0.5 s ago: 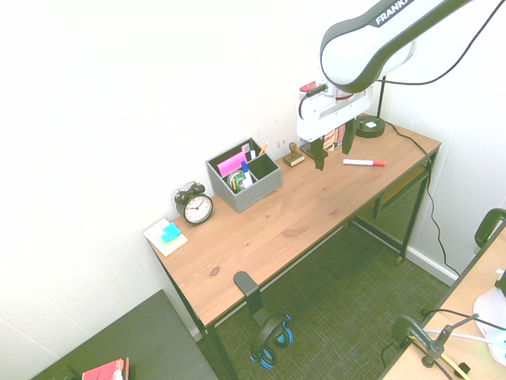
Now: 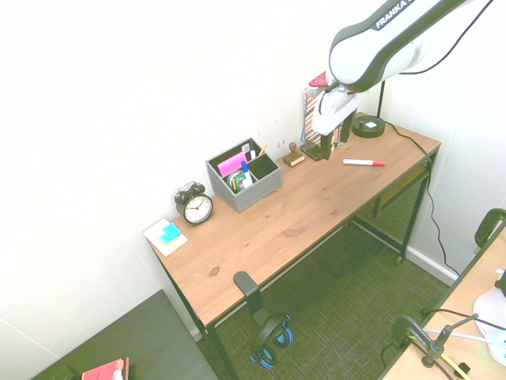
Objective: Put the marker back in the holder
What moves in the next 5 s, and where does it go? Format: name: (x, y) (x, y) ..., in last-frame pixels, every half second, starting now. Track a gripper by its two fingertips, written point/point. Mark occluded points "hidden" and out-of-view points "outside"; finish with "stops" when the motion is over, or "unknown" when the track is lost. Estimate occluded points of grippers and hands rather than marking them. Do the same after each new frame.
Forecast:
white marker with red cap: (364, 162) (364, 162) (364, 162) (364, 162) (364, 163) (364, 164) (361, 157) (357, 137) (333, 131) (290, 141) (262, 153)
robot gripper: (326, 160)/(344, 142) (341, 163)/(354, 145) (357, 166)/(363, 148) (368, 169)/(370, 152) (370, 169)/(372, 156) (372, 169)/(373, 161) (370, 162)/(372, 157) (365, 142)/(369, 137) (337, 135)/(344, 131) (289, 143)/(297, 143) (258, 154)/(266, 156)

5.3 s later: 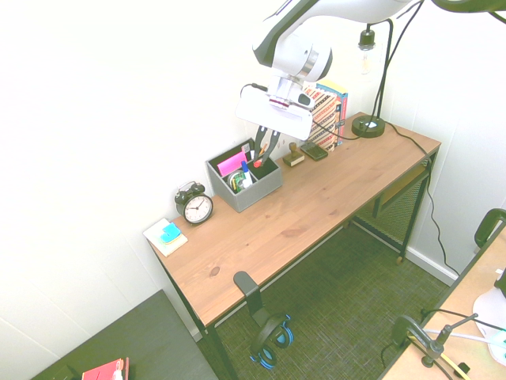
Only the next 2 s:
white marker with red cap: (259, 161) (265, 167) (259, 170) (259, 174) (259, 175)
robot gripper: (255, 162)/(262, 165) (261, 170)/(268, 172) (254, 170)/(261, 173) (252, 168)/(265, 172) (268, 147)/(295, 148)

